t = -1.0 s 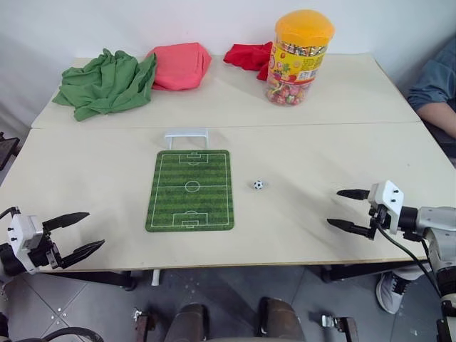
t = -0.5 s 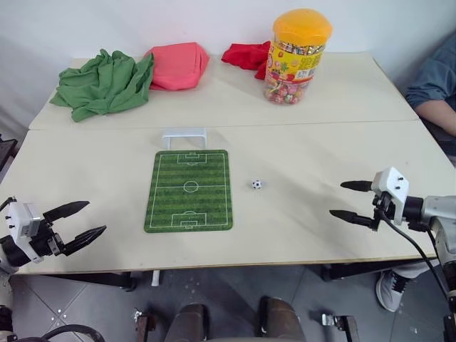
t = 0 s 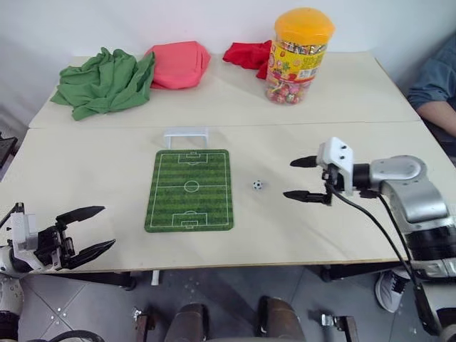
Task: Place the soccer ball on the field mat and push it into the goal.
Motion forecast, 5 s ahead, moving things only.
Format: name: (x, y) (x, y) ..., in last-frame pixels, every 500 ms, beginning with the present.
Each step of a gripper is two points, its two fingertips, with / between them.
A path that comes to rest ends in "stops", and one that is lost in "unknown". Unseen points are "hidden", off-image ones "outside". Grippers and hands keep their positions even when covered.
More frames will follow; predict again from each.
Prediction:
small soccer ball: (257, 185) (254, 184) (253, 183) (226, 172) (181, 214) (175, 219) (175, 221) (175, 224) stops
left gripper: (105, 207)/(115, 240) (103, 207)/(118, 238) (100, 209)/(115, 240) (100, 207)/(115, 238) (103, 216)/(115, 248) (93, 226)/(106, 258) (94, 222)/(107, 254) (95, 218)/(109, 250) (96, 214)/(109, 246) (96, 212)/(109, 243) (103, 223)/(112, 257)
right gripper: (290, 164)/(283, 194) (256, 171)/(253, 198) (249, 179)/(248, 189) (221, 167)/(222, 179) (177, 209)/(179, 222) (171, 214)/(173, 226) (168, 211)/(172, 231) (165, 208)/(171, 236) (152, 190)/(162, 228) (169, 221)/(172, 234) (172, 236)/(172, 239)

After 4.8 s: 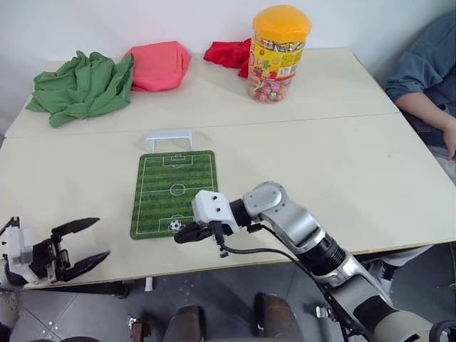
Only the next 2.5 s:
small soccer ball: (175, 225) (175, 225) (164, 172) (169, 141) (187, 142) (189, 143)
left gripper: (100, 219)/(110, 252) (108, 229)/(115, 265) (106, 216)/(115, 251) (92, 195)/(109, 223) (65, 181)/(90, 200) (41, 192)/(65, 212)
right gripper: (175, 237)/(175, 240) (167, 234)/(168, 238) (164, 186)/(165, 190) (196, 163)/(197, 167) (273, 169)/(272, 182) (326, 168)/(321, 198)

